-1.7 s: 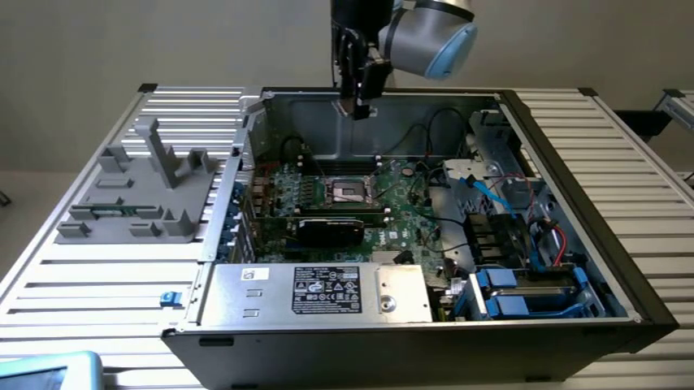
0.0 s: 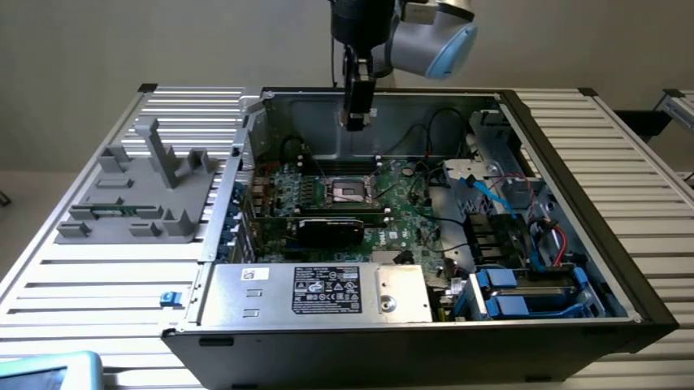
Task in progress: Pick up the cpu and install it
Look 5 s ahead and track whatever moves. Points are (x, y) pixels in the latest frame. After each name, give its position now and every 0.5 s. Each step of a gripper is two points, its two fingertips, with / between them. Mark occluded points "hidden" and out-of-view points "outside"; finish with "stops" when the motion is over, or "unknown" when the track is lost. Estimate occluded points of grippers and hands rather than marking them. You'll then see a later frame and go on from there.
square CPU chip: (351, 122) (352, 131) (352, 140) (352, 147) (352, 152) (352, 157) (351, 162) (350, 164) stops
gripper: (354, 130)/(351, 112) (355, 140)/(352, 122) (354, 148)/(352, 129) (354, 155)/(352, 136) (353, 161)/(352, 141) (353, 165)/(352, 146) (352, 169)/(351, 150) stops

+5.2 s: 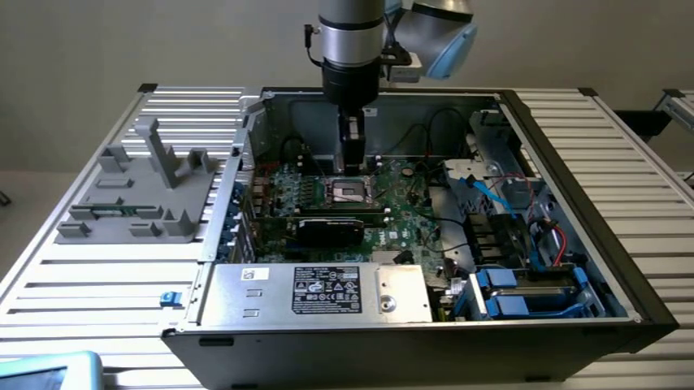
square CPU chip: (349, 168) (349, 170) (349, 173) (348, 175) (348, 177) (348, 180) (348, 183) (348, 185) stops
gripper: (351, 174)/(349, 155) (352, 177)/(349, 158) (351, 181)/(349, 162) (351, 184)/(348, 165) (351, 184)/(348, 165) (350, 188)/(348, 169) (350, 191)/(348, 172) (349, 193)/(347, 174) stops

